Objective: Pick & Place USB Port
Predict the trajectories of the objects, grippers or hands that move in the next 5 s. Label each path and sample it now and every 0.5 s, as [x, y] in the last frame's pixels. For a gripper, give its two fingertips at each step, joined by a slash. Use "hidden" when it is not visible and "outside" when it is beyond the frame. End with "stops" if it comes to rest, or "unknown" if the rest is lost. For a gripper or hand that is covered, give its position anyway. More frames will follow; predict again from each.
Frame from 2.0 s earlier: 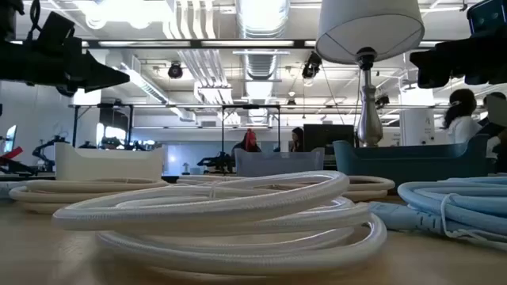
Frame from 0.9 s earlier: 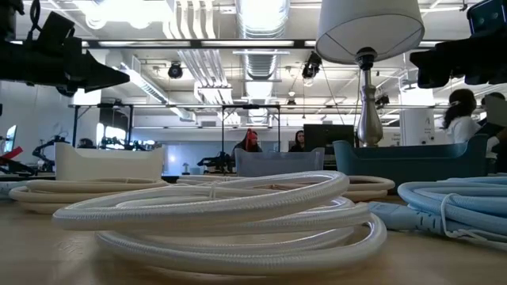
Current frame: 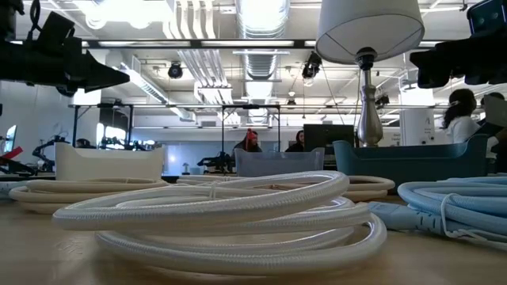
robot's right gripper: [434, 50]/[412, 58] [434, 50]/[412, 58] [434, 50]/[412, 58] [434, 50]/[412, 58] [434, 50]/[412, 58] [434, 50]/[412, 58] [434, 50]/[412, 58] [434, 50]/[412, 58] [433, 45]/[412, 62] [425, 48]/[406, 62] [431, 40]/[412, 63]

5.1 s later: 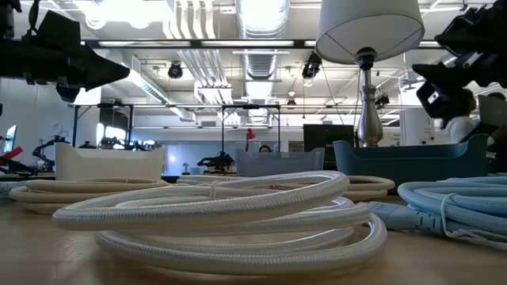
light blue coiled cable: [485, 188] [485, 188] [485, 188] [485, 188] [458, 156] [414, 102] [392, 92] [396, 124] [404, 148] [415, 159] [420, 163]
light blue coiled cable: [453, 211] [453, 211] [453, 211] [453, 211] [446, 198] [433, 177] [426, 199] [426, 198] [426, 197] [426, 197] [430, 195]
white braided coiled cable: [223, 222] [223, 222] [223, 222] [223, 222] [216, 223] [203, 223] [198, 223] stops
robot's left gripper: [125, 75]/[126, 73] [125, 63]/[126, 58] [129, 47]/[131, 39] [130, 49]/[132, 41] [130, 49]/[132, 41] [130, 49]/[132, 40] [130, 48]/[131, 38] [130, 49]/[131, 38] [130, 53]/[132, 43] stops
robot's right gripper: [435, 43]/[415, 68] [483, 39]/[456, 74] outside outside outside [422, 88]/[422, 89] [384, 71]/[383, 72] [381, 130]/[382, 130] [379, 149]/[383, 148] [357, 122]/[362, 124] [421, 158]/[411, 164]

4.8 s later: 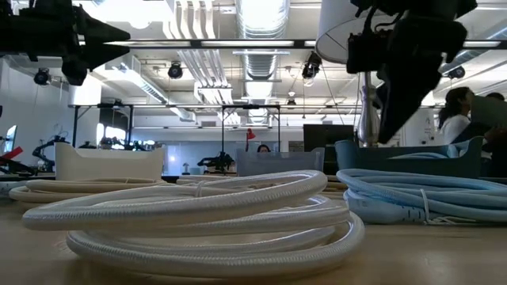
light blue coiled cable: [426, 197] [436, 193] [445, 188] [411, 111] [382, 98] [391, 128] [397, 140] [401, 146] [404, 151] stops
robot's left gripper: [130, 53]/[132, 43] [131, 57]/[132, 46] [131, 57]/[132, 46] [131, 57]/[132, 46] [131, 58]/[132, 46] [131, 58]/[132, 46] [130, 60]/[132, 48] [130, 60]/[132, 48] [133, 37]/[132, 23] [158, 24]/[157, 12] [209, 67]/[211, 62]
robot's right gripper: [388, 134]/[384, 141] [439, 203]/[428, 202] [430, 175]/[429, 176] [404, 110]/[404, 110] [390, 91]/[390, 91] [407, 120]/[409, 120] [412, 131]/[417, 129] [411, 125]/[414, 123] [373, 88]/[377, 90] [336, 44]/[337, 53] [341, 57]/[341, 65]

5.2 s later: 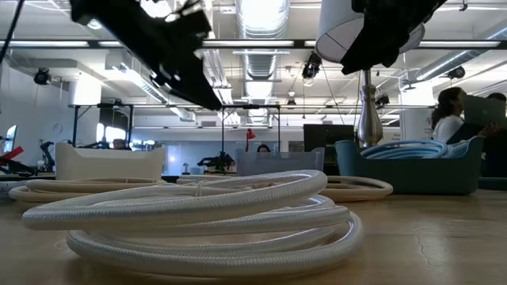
white coiled cable: [218, 183] [218, 183] [215, 180] [209, 174] [197, 103] [134, 97] [119, 125] [108, 149] [112, 157] stops
robot's left gripper: [217, 108]/[223, 107] [243, 160]/[249, 161] [227, 186]/[233, 189] [232, 174]/[233, 174] [211, 101]/[212, 102] [154, 109]/[156, 111] [123, 144]/[124, 148] [124, 158]/[126, 164] [127, 151]/[131, 161] [173, 128]/[179, 134] [235, 93]/[236, 86]
robot's right gripper: [343, 65]/[344, 72] [349, 77]/[349, 84] [355, 94]/[356, 100] [352, 97]/[354, 103] stops

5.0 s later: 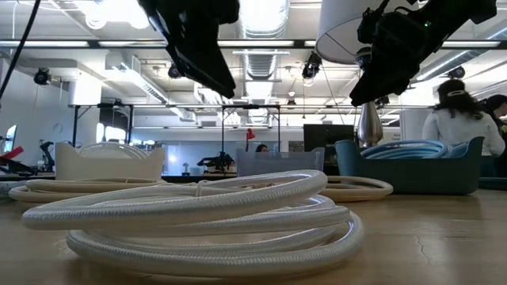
white braided coiled cable: [198, 223] [198, 223] [201, 214] [233, 148] [214, 95] [159, 88] [133, 110] [125, 136] [116, 144] [112, 147] [112, 147]
robot's left gripper: [235, 93]/[236, 86] [241, 146]/[240, 131] [230, 201]/[223, 198] [239, 184]/[238, 184] [216, 68]/[216, 68] [147, 50]/[148, 50] [118, 85]/[118, 85] [120, 106]/[121, 107] [105, 117]/[107, 120] [99, 119]/[104, 126] [121, 116]/[127, 121]

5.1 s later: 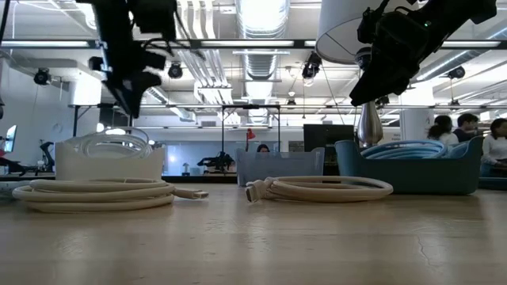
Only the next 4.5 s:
beige coiled cable: [97, 195] [97, 195] [97, 195] [96, 195] [124, 176] [195, 128] [255, 98] [274, 132] [278, 151] [276, 158]
robot's left gripper: [133, 112]/[139, 116] [172, 110]/[172, 108] [158, 150]/[156, 146] [130, 189]/[127, 187] [151, 192]/[150, 193] [215, 105]/[217, 106] [244, 83]/[246, 83] [261, 116]/[263, 118] [269, 139]/[271, 142] [266, 134]/[271, 142]
robot's right gripper: [352, 97]/[353, 103] [353, 98]/[354, 104] [353, 98]/[354, 104] [353, 98]/[354, 104] [353, 98]/[354, 104] [353, 98]/[354, 104] [352, 97]/[353, 103] [349, 95]/[351, 101] [354, 105]/[355, 110] [357, 110]/[358, 115]

